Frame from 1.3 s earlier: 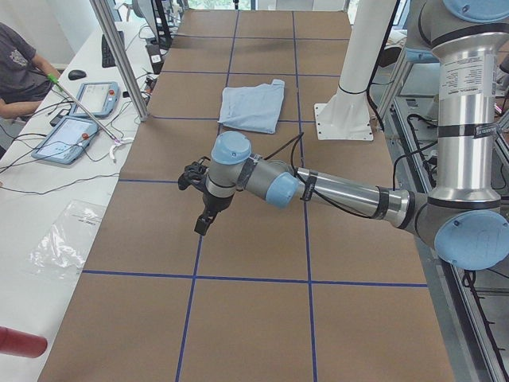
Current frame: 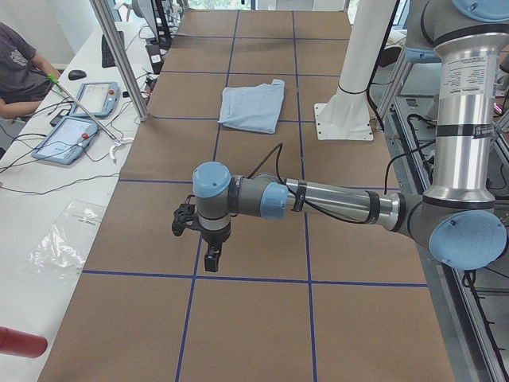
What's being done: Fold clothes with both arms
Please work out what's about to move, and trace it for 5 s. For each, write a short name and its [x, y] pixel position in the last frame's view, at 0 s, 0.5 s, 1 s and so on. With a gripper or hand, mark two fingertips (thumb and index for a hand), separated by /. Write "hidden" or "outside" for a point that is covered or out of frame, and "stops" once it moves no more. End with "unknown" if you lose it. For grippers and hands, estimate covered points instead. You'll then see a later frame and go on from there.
robot's left gripper: [217, 267]/[223, 240] [221, 265]/[229, 238] [226, 272]/[234, 244] [227, 273]/[236, 245] [226, 273]/[235, 245] [226, 272]/[235, 245] [226, 272]/[235, 245] [226, 270]/[234, 243] [225, 270]/[234, 242] [226, 271]/[234, 243] [237, 283]/[244, 255]
robot's right gripper: [244, 5]/outside [249, 4]/outside [254, 5]/outside [257, 5]/outside [257, 5]/outside [255, 4]/outside [252, 6]/outside stops

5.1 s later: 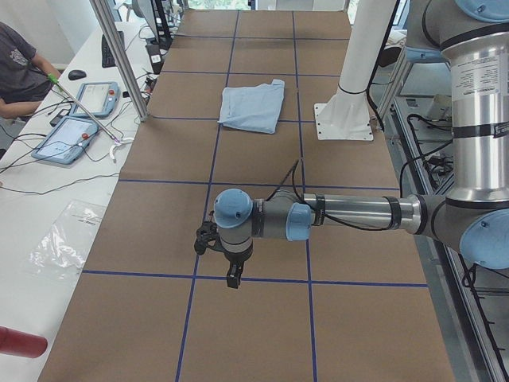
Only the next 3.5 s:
human hand (in image) on the right: [52, 79]/[57, 81] [50, 78]/[55, 81] [48, 78]/[53, 82] [45, 79]/[50, 84] [42, 80]/[47, 86] [25, 77]/[29, 83] [31, 76]/[35, 81] [46, 77]/[52, 81]

